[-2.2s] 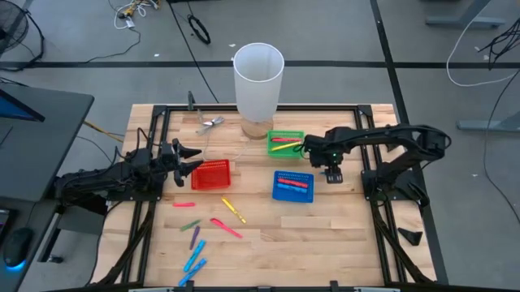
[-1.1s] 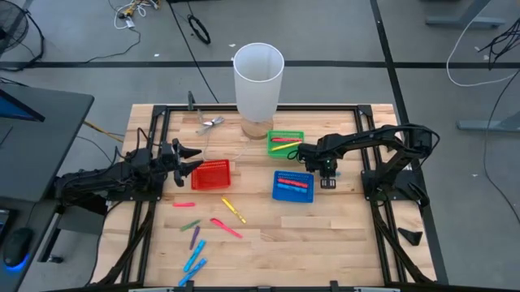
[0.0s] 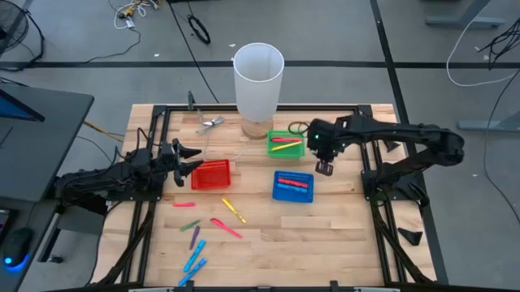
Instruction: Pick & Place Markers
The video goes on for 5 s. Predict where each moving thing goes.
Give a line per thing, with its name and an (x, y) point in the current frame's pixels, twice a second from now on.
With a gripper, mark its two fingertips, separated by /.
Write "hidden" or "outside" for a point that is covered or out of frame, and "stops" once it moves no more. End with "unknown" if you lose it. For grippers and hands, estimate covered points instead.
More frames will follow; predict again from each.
small dark blue marker: hidden hidden (279, 157) (271, 158) (261, 157) (255, 161) (257, 163) (257, 163) (257, 163) (254, 165) (249, 167)
robot's left gripper: (201, 152)/(203, 161) (201, 152)/(203, 161) (201, 151)/(203, 161) (201, 152)/(203, 161) (201, 149)/(200, 160) (225, 142)/(225, 155) (256, 149)/(255, 163) (259, 150)/(259, 162) (259, 158)/(259, 160) (258, 159)/(258, 161) (248, 163)/(248, 165)
robot's right gripper: (318, 157)/(318, 156) (294, 143)/(294, 142) (277, 153)/(277, 152) (269, 160)/(269, 159) (259, 155)/(259, 154) (253, 161)/(253, 160) (254, 163)/(254, 163) (254, 164)/(254, 163) (254, 164)/(254, 163) (262, 168)/(261, 162) (280, 166)/(278, 156)

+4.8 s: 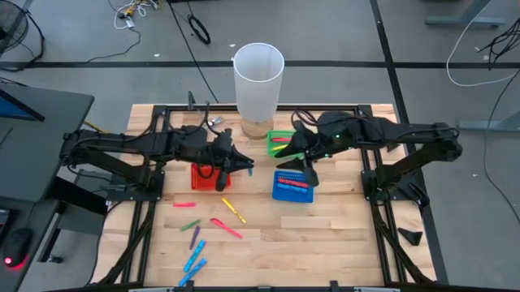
small dark blue marker: (249, 167) hidden hidden (211, 175) hidden hidden hidden hidden hidden (215, 178) (215, 178)
robot's left gripper: (254, 163)/(254, 165) (238, 160)/(238, 162) (219, 167)/(219, 168) (221, 176)/(221, 177) (217, 179)/(217, 180) (217, 176)/(217, 182) (215, 174)/(216, 181) (224, 180)/(219, 185) (213, 196)/(205, 198) (201, 219)/(194, 220) (194, 237)/(186, 238)

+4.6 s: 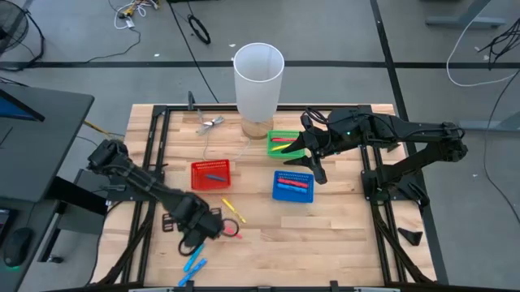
robot's left gripper: (199, 225)/(191, 226) (194, 238)/(186, 239) (193, 239)/(186, 240) (196, 240)/(190, 240) (194, 240)/(188, 240) (193, 241)/(191, 241) (194, 235)/(192, 235) (194, 231)/(192, 232) (195, 232)/(193, 233) (211, 216)/(211, 218) (215, 191)/(215, 193)

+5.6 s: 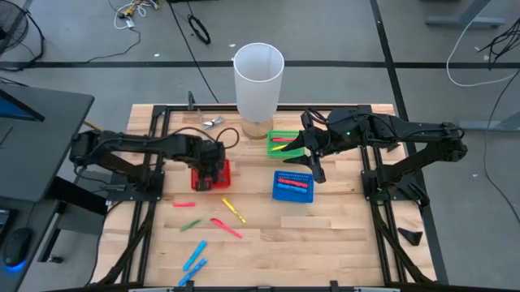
robot's left gripper: (212, 170)/(212, 172) (215, 168)/(215, 170) (214, 168)/(214, 169) (213, 166)/(214, 174) (217, 163)/(218, 171) (222, 169)/(222, 178) (219, 194)/(216, 203) (227, 213)/(223, 222) (228, 223)/(225, 232) (228, 225)/(224, 234) (227, 226)/(225, 230)

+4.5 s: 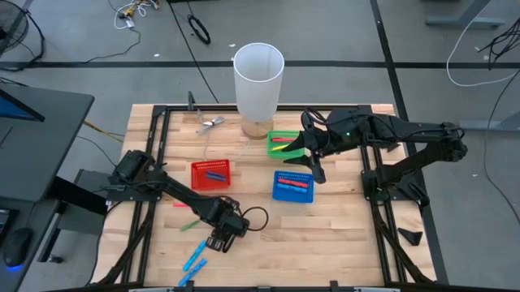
long pink marker: (227, 228) hidden hidden hidden hidden (241, 156) (258, 157) (257, 155) (257, 156) (258, 157) (263, 147)
robot's left gripper: (228, 225)/(224, 234) (227, 226)/(225, 230) (224, 226)/(224, 227) (216, 216)/(215, 217) (221, 186)/(221, 188) (242, 153)/(241, 154) (258, 153)/(257, 153) (259, 155)/(259, 156) (262, 159)/(262, 159) (263, 160)/(261, 163) (261, 175)/(260, 186)
robot's right gripper: (283, 162)/(282, 152) (283, 163)/(282, 153) (283, 162)/(282, 152) (285, 162)/(284, 153) (285, 161)/(286, 152) (283, 158)/(286, 155) (270, 165)/(273, 164) (262, 166)/(264, 166) (262, 173)/(263, 172) (264, 174)/(264, 173) (271, 166)/(271, 166)

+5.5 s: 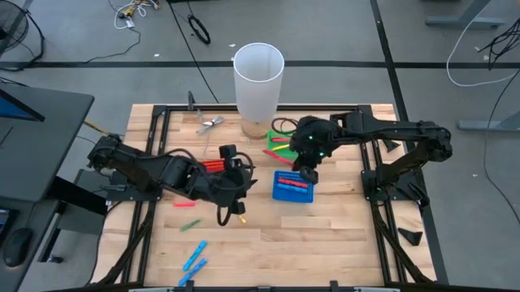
long pink marker: (279, 158) (293, 155) (290, 146) (284, 139) (285, 142) (288, 144) stops
robot's left gripper: (255, 167)/(257, 179) (255, 165)/(257, 177) (254, 165)/(257, 176) (252, 165)/(254, 176) (252, 165)/(254, 176) (252, 165)/(254, 176) (252, 165)/(254, 176) (245, 167)/(245, 178) (243, 166)/(243, 177) (240, 182)/(236, 191) (240, 193)/(236, 201)
robot's right gripper: (292, 169)/(292, 169) (309, 159)/(309, 159) (303, 148)/(303, 148) (295, 139)/(295, 138) (296, 142)/(296, 141) (302, 144)/(302, 142) (302, 148)/(300, 139) (293, 152)/(294, 142) (290, 158)/(293, 148) (285, 160)/(287, 150) (287, 155)/(289, 145)

